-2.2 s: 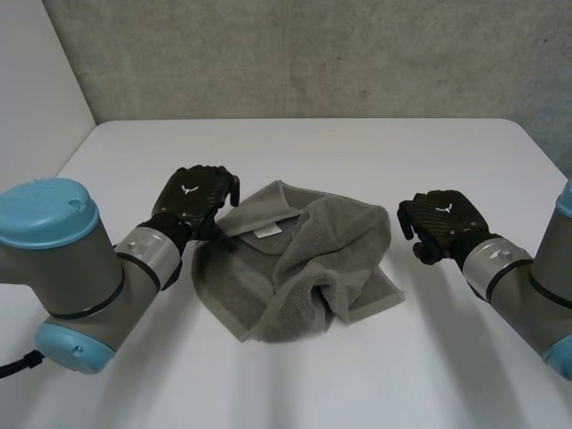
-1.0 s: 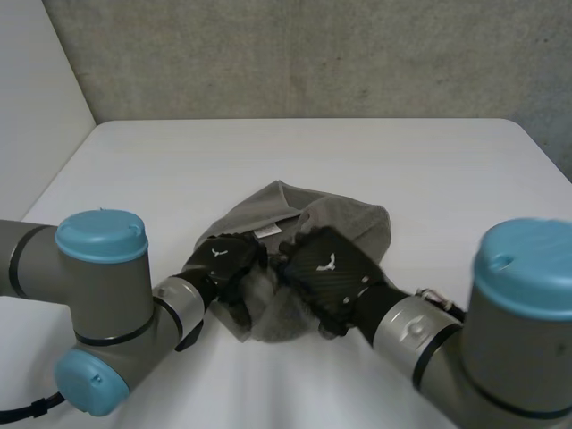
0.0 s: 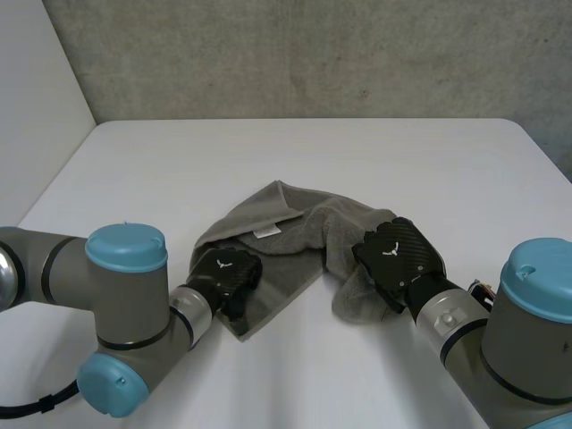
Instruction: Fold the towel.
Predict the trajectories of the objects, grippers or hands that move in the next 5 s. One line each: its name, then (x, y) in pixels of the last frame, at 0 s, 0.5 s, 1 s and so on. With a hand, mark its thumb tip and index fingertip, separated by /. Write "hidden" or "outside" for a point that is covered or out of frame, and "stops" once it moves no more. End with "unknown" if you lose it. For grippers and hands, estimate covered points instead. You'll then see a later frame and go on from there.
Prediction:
gray towel: (304, 253) (307, 250) (309, 219) (312, 147) (317, 124) (322, 232) (319, 242) (321, 242) (319, 241) (317, 236) (316, 226)
left robot hand: (237, 318)/(255, 288) (237, 306)/(252, 278) (211, 251)/(225, 228) (146, 132)/(160, 117) (112, 77)/(124, 67) (161, 225)/(175, 192) (160, 274)/(185, 214) (166, 295)/(201, 248) (169, 283)/(193, 252) (162, 273)/(183, 244) (140, 238)/(158, 209)
right robot hand: (396, 309)/(360, 262) (403, 301)/(367, 254) (428, 251)/(394, 212) (478, 135)/(453, 117) (505, 80)/(485, 74) (471, 203)/(438, 170) (471, 235)/(426, 175) (429, 270)/(389, 239) (428, 260)/(392, 233) (435, 244)/(399, 216) (453, 217)/(417, 186)

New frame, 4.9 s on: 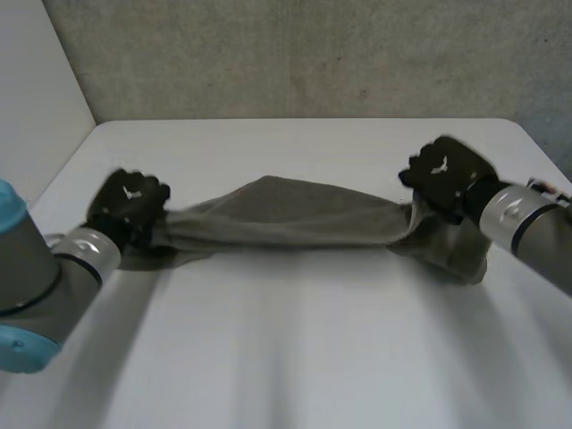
gray towel: (317, 226) (313, 225) (309, 213) (305, 201) (307, 207) (311, 225) (315, 240) (316, 243) (315, 243) (314, 242) (328, 245)
left robot hand: (143, 247)/(161, 217) (130, 203)/(147, 176) (123, 202)/(140, 176) (116, 201)/(133, 176) (127, 200)/(142, 176) (150, 197)/(164, 175) (157, 192)/(170, 143) (152, 210)/(167, 164) (145, 235)/(162, 200) (138, 259)/(157, 236) (135, 269)/(156, 231)
right robot hand: (446, 221)/(410, 188) (481, 203)/(445, 177) (476, 205)/(442, 177) (471, 207)/(440, 176) (466, 206)/(439, 176) (461, 203)/(438, 176) (460, 188)/(438, 130) (465, 212)/(444, 157) (471, 246)/(451, 205) (478, 281)/(458, 253) (511, 264)/(487, 222)

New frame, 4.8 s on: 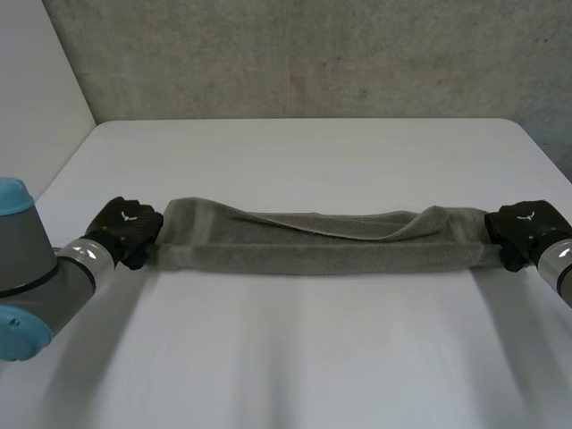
gray towel: (326, 240) (332, 251) (332, 251) (331, 248) (331, 248) (321, 251) (309, 255) (297, 259) (305, 259) (316, 262) (301, 266)
left robot hand: (135, 266)/(154, 244) (135, 273)/(159, 213) (151, 264)/(175, 207) (155, 262)/(177, 205) (156, 264)/(179, 208) (162, 257)/(184, 200) (168, 248)/(189, 189) (175, 240)/(195, 178) (199, 257)/(222, 197) (210, 244)/(235, 181) (212, 200)/(227, 134)
right robot hand: (511, 268)/(493, 241) (510, 257)/(477, 194) (447, 231)/(424, 181) (452, 225)/(432, 175) (512, 285)/(488, 239) (472, 286)/(441, 235) (405, 269)/(367, 210) (339, 251)/(293, 185) (380, 264)/(349, 217) (384, 221)/(361, 182) (328, 239)/(290, 156)

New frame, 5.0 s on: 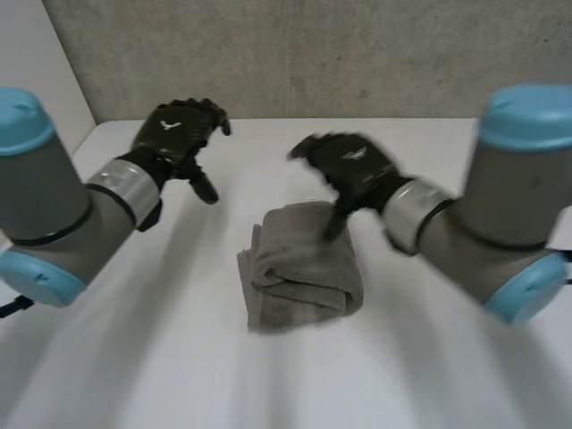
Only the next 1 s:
left robot hand: (212, 200)/(227, 134) (282, 283)/(299, 227) (266, 281)/(283, 217)
right robot hand: (328, 239)/(290, 156) (349, 268)/(325, 200) (344, 261)/(320, 191)

